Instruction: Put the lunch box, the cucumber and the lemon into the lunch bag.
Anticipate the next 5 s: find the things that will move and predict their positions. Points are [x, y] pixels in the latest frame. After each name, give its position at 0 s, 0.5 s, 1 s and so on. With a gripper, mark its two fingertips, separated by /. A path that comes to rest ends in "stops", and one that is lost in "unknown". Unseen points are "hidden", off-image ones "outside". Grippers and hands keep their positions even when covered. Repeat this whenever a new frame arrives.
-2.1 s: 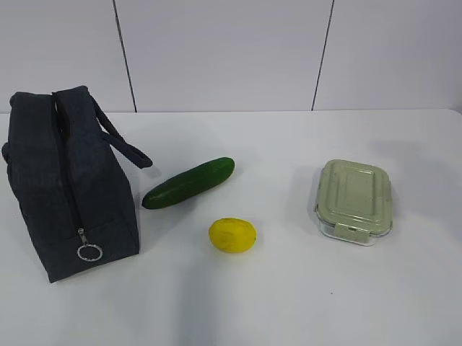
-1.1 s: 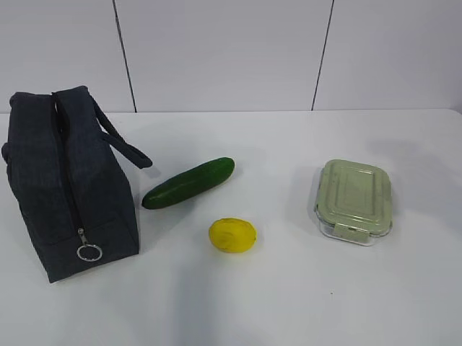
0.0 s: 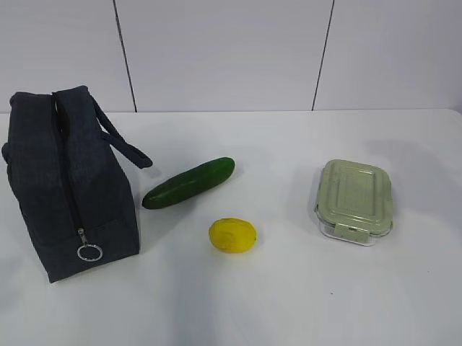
robot's right gripper: outside outside outside outside outside [451, 197]/outside [411, 187]/[457, 200] [405, 175]/[439, 195] [388, 180]/[416, 197] [385, 175]/[412, 191] [380, 175]/[406, 192]

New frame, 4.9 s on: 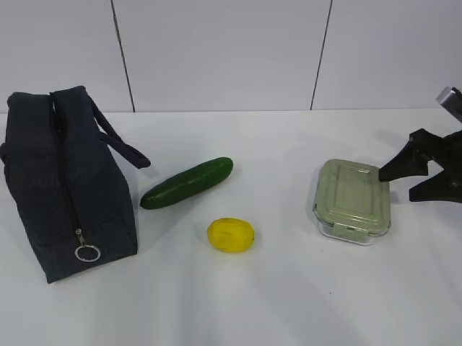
robot's right gripper: [383, 177]/[410, 193] [374, 177]/[398, 195] [369, 185]/[393, 203] [383, 182]/[405, 201] [380, 181]/[401, 200] [376, 192]/[396, 211] [372, 193]/[391, 212] [372, 186]/[390, 205] [371, 192]/[387, 209] [368, 195]/[383, 212] [370, 195]/[383, 210]

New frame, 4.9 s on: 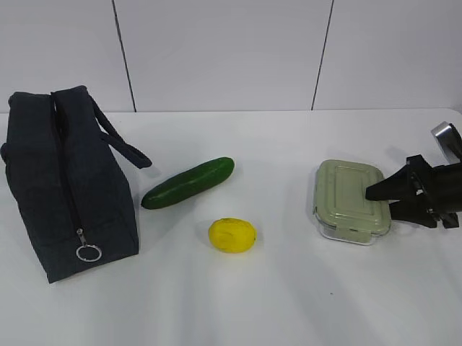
green-lidded glass lunch box: [352, 202] [352, 202] [352, 202] [351, 202] [348, 200] [344, 197] [347, 190] [349, 185] [349, 186] [357, 167] [339, 134]
dark blue lunch bag: [71, 185] [71, 185] [71, 185] [71, 185] [71, 185] [71, 185] [71, 185] [70, 185] [67, 185] [55, 197] [47, 188]
robot's left gripper: outside outside outside outside outside outside outside/[12, 105] [24, 136]/[32, 128] [28, 132]/[28, 132] [27, 127]/[27, 127] [15, 110]/[15, 110]
robot's right gripper: [369, 196]/[383, 211] [370, 195]/[382, 210] [370, 195]/[382, 209] [369, 194]/[381, 208] [366, 189]/[376, 203] [364, 187]/[373, 200] [366, 175]/[375, 189] [367, 173]/[376, 186] [368, 172]/[377, 187] [375, 155]/[385, 170] [359, 117]/[371, 133]

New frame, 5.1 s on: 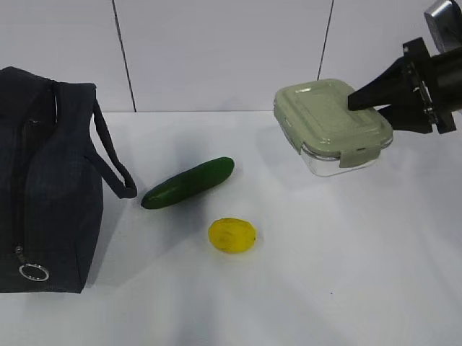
green-lidded glass lunch box: [332, 126] [273, 109] [205, 100] [153, 91] [111, 82] [118, 105] [125, 122] [113, 134] [94, 151] [82, 163] [78, 169]
dark blue lunch bag: [46, 184] [50, 185] [49, 182] [51, 179] [58, 178] [64, 181] [65, 177] [66, 175] stops
robot's left gripper: [13, 108]/[13, 108] [32, 107]/[32, 107] [28, 108]/[28, 108] [30, 106]/[30, 106] [36, 104]/[36, 104] [58, 106]/[58, 106] [66, 104]/[66, 104] [75, 99]/[75, 99] stops
robot's right gripper: [348, 104]/[360, 121] [291, 87]/[307, 105] [220, 67]/[240, 87] [156, 40]/[182, 64] [134, 53]/[161, 76] [135, 84]/[162, 102] [146, 100]/[173, 112] [109, 113]/[138, 122] [78, 128]/[108, 136] [72, 131]/[102, 140] [69, 131]/[101, 138]

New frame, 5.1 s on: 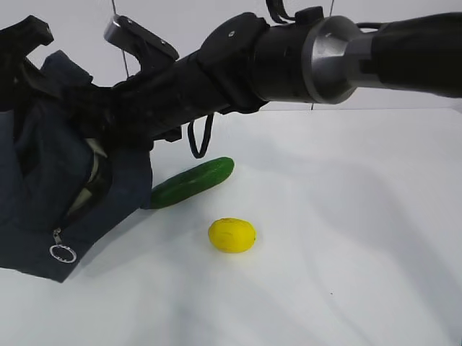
green-lidded glass lunch box: [78, 170] [87, 186] [95, 202] [82, 211] [74, 214] stops
dark blue lunch bag: [65, 173] [75, 179] [84, 186] [74, 189] [68, 191] stops
green cucumber: [188, 183] [196, 182] [205, 181] [206, 180] [206, 180] [206, 180] [206, 180] [205, 180] [203, 180] [199, 181] [199, 180]
robot's left gripper: [75, 96]/[75, 96] [76, 101]/[76, 101] [68, 109]/[68, 109] [49, 119]/[49, 119] [44, 123]/[44, 123] stops
robot's right gripper: [67, 130]/[100, 138] [59, 128]/[96, 138] [46, 120]/[83, 136] [111, 96]/[144, 110] [201, 135]/[234, 139] [199, 153]/[233, 167] [196, 160]/[227, 176] [194, 163]/[223, 179] [195, 166]/[222, 181] [193, 163]/[216, 175] [194, 165]/[216, 177]

